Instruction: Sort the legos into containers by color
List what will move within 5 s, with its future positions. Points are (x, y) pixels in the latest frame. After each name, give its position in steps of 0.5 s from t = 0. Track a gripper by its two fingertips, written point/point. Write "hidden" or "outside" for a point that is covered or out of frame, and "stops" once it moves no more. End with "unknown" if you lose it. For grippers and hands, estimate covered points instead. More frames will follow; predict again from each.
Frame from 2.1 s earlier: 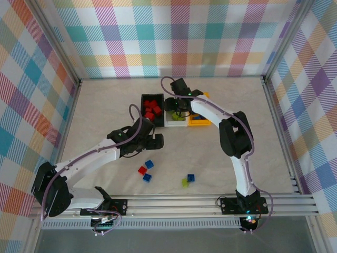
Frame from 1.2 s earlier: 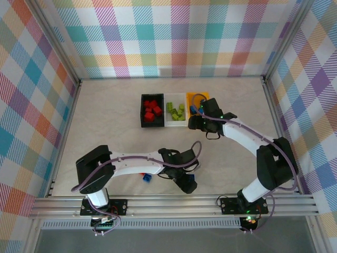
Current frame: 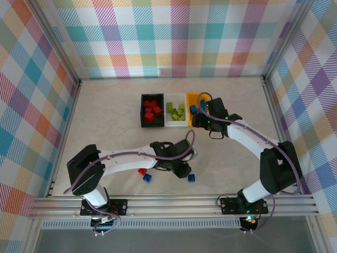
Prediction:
robot's left gripper: (182, 167)/(186, 171) (172, 128)/(178, 129) (168, 109)/(177, 107) (159, 112)/(178, 108) (137, 137)/(156, 133) (129, 145)/(148, 140) (129, 144)/(149, 141) (136, 143)/(155, 143) (137, 146)/(155, 146) (140, 167)/(155, 168) (133, 169)/(146, 169)
robot's right gripper: (195, 121)/(209, 124) (201, 120)/(215, 123) (202, 125)/(215, 128) (188, 150)/(201, 150) (184, 176)/(196, 171) (188, 180)/(196, 177) (189, 160)/(194, 158) (193, 113)/(199, 114) (190, 108)/(203, 110) (190, 125)/(203, 126) (190, 125)/(203, 126)

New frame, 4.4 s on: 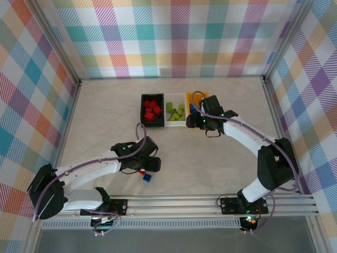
red lego brick: (142, 170) hidden hidden hidden hidden hidden (147, 111) stops
robot's left gripper: (142, 164)/(156, 165) (132, 170)/(146, 170) (135, 169)/(145, 169) (138, 168)/(142, 168) (146, 122)/(150, 121) (148, 107)/(157, 105) (145, 130)/(161, 129) (112, 148)/(132, 142) (105, 151)/(126, 144) (105, 152)/(125, 145) (110, 153)/(130, 147)
robot's right gripper: (189, 122)/(202, 124) (190, 125)/(203, 126) (191, 124)/(203, 126) (191, 125)/(204, 126) (191, 126)/(204, 128) (192, 127)/(205, 129) (190, 128)/(204, 129) (153, 165)/(165, 157) (147, 167)/(156, 159) (149, 165)/(154, 161) (170, 143)/(175, 141)

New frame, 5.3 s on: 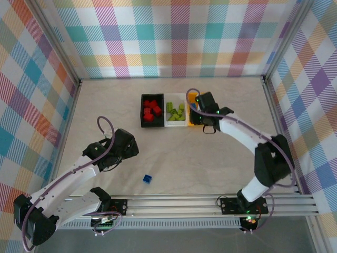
blue lego brick: (147, 179) (147, 179) (147, 179) hidden hidden hidden hidden (195, 115) stops
robot's left gripper: (112, 153)/(132, 147) (112, 153)/(132, 147) (109, 150)/(129, 144) (100, 147)/(121, 140) (100, 148)/(121, 141) (103, 148)/(123, 142) (107, 148)/(127, 142) (109, 145)/(129, 138) (100, 123)/(119, 117) (100, 127)/(118, 123) (104, 127)/(121, 124)
robot's right gripper: (192, 118)/(197, 118) (189, 110)/(201, 111) (159, 149)/(171, 144) (144, 182)/(153, 170) (145, 181)/(149, 174) (162, 153)/(167, 150) (192, 108)/(198, 108) (188, 98)/(202, 101) (196, 104)/(212, 109) (211, 111)/(228, 117) (232, 120)/(250, 124)

